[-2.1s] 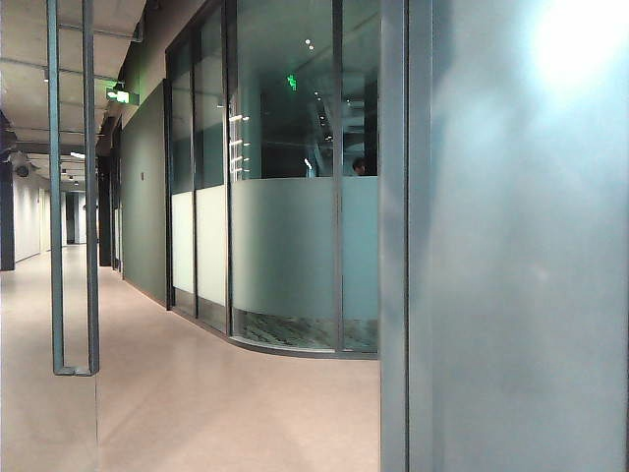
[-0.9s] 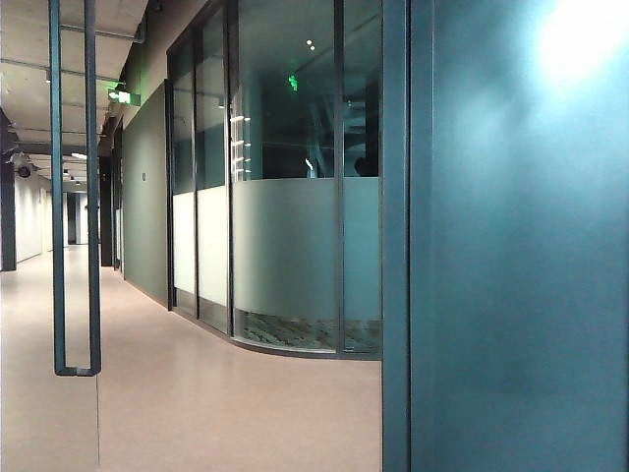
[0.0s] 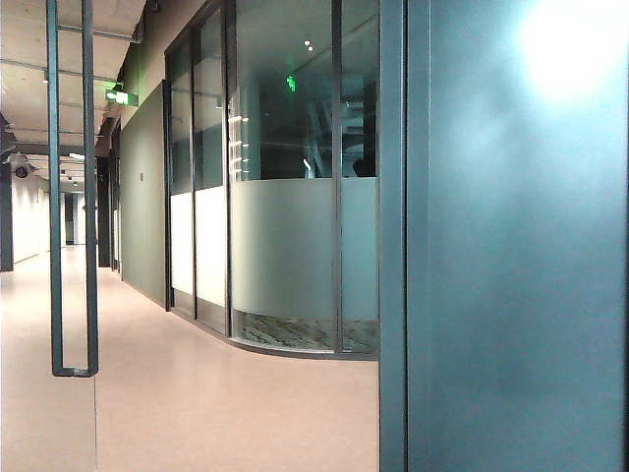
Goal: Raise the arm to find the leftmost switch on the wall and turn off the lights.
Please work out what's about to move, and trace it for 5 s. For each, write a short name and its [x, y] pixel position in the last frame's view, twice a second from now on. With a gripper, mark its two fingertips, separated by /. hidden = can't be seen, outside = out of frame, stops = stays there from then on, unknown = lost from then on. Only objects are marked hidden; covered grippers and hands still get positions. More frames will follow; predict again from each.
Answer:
robot's left gripper: outside outside [122, 3]/[122, 3] [125, 48]/[125, 48] [125, 48]/[125, 48] outside outside outside outside outside outside

